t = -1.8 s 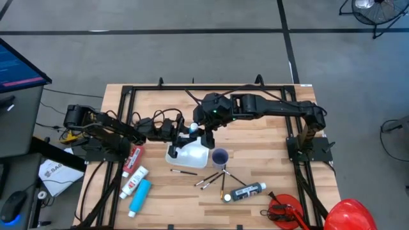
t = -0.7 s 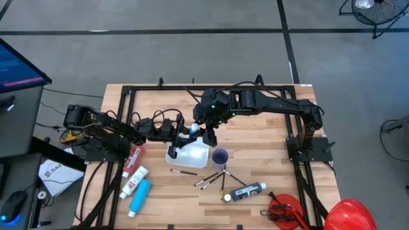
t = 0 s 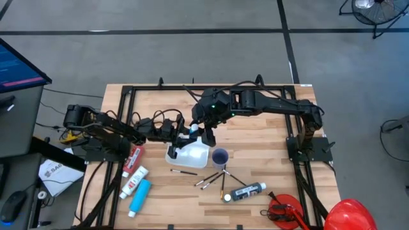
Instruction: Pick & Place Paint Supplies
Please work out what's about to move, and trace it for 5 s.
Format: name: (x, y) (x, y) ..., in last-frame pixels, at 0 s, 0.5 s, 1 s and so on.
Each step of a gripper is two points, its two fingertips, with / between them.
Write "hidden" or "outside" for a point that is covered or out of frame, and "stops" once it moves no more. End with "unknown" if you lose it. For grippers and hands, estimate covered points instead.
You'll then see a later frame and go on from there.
robot's right gripper: (190, 133)/(190, 125) (190, 133)/(190, 125) (190, 132)/(190, 126) (189, 135)/(188, 126) (184, 140)/(183, 131) (183, 145)/(182, 136) (189, 140)/(188, 134) (195, 144)/(194, 134) (209, 136)/(206, 125) (201, 136)/(199, 126) (192, 144)/(191, 134)

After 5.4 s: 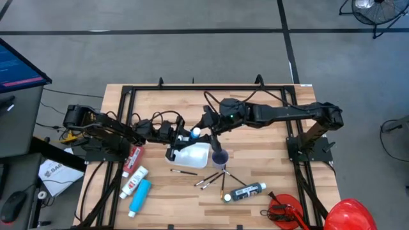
small teal paint bottle: (195, 134) (194, 134) (193, 133) (193, 133) (193, 132) (195, 131) (197, 131) (198, 130) (199, 132) (191, 144) (180, 150)
robot's left gripper: (197, 137)/(196, 142) (197, 137)/(196, 142) (197, 136)/(195, 141) (200, 136)/(199, 141) (200, 136)/(199, 141) (201, 137)/(200, 142) (201, 136)/(200, 140) (201, 135)/(200, 140) (200, 135)/(198, 146) (160, 115)/(158, 127) (160, 115)/(158, 127)
robot's right gripper: (192, 140)/(191, 131) (190, 139)/(189, 132) (189, 138)/(188, 131) (188, 139)/(186, 131) (188, 138)/(186, 132) (190, 139)/(189, 132) (194, 135)/(194, 129) (194, 135)/(194, 130) (195, 136)/(195, 130) (189, 144)/(189, 137) (174, 151)/(176, 146)

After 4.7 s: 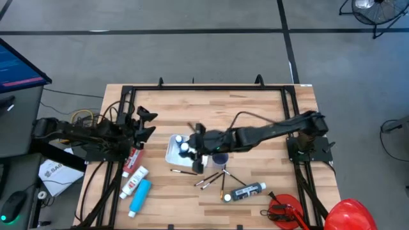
thin black paintbrush: (234, 178) (234, 178) (234, 178) (234, 178) (234, 178) (234, 178) (234, 178) (234, 178) (234, 178) (236, 180) (243, 187)
robot's left gripper: (158, 115)/(157, 127) (163, 117)/(162, 129) (180, 129)/(179, 139) (180, 129)/(179, 139) (180, 129)/(179, 138) (180, 125)/(180, 134) stops

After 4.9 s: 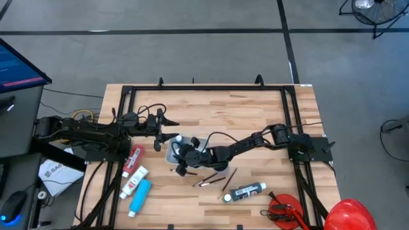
robot's right gripper: (174, 154)/(177, 150) (174, 154)/(177, 149) (174, 154)/(177, 148) (174, 154)/(177, 148) (173, 156)/(178, 147) (173, 156)/(178, 146) (172, 153)/(176, 143) (175, 151)/(180, 139) (196, 149)/(200, 137) (212, 153)/(215, 141) (223, 140)/(221, 128)

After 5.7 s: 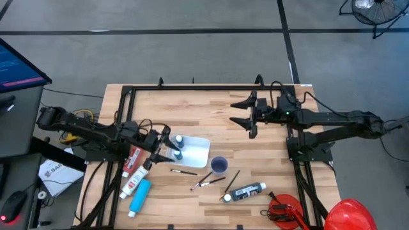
robot's left gripper: (180, 152)/(175, 162) (176, 185)/(169, 195) (176, 191)/(173, 197) (175, 179)/(175, 184) (178, 175)/(177, 180) (175, 169)/(175, 175) (175, 167)/(175, 173) (174, 169)/(174, 174) stops
robot's right gripper: (229, 118)/(230, 106) (224, 118)/(225, 107) (223, 125)/(223, 113) (223, 126)/(223, 115) (223, 127)/(223, 116) (223, 127)/(223, 116) (223, 127)/(223, 116) (222, 139)/(222, 127) (203, 161)/(201, 149) (198, 179)/(195, 167) (196, 174)/(195, 161)

